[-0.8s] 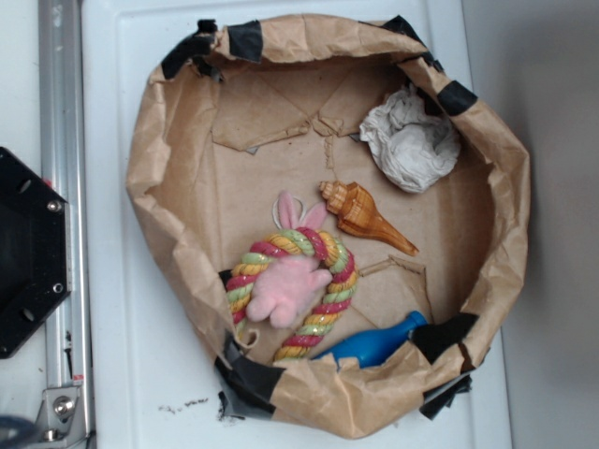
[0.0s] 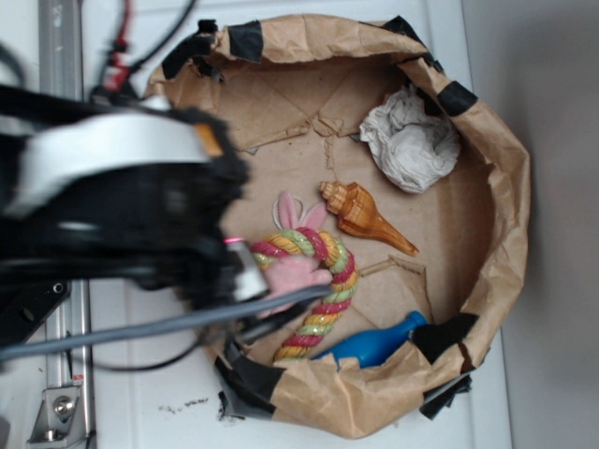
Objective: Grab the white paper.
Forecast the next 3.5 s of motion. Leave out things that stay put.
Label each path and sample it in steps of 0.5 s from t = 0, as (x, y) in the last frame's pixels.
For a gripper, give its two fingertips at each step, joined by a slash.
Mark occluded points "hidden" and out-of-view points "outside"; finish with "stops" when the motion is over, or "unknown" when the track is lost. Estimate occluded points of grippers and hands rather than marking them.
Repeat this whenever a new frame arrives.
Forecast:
black robot gripper: (173, 159)/(192, 251) (298, 150)/(319, 237) (373, 145)/(395, 229) (378, 114)/(396, 197) (389, 114)/(410, 192) (402, 119)/(424, 184) (417, 126)/(423, 180) (418, 108)/(402, 164)

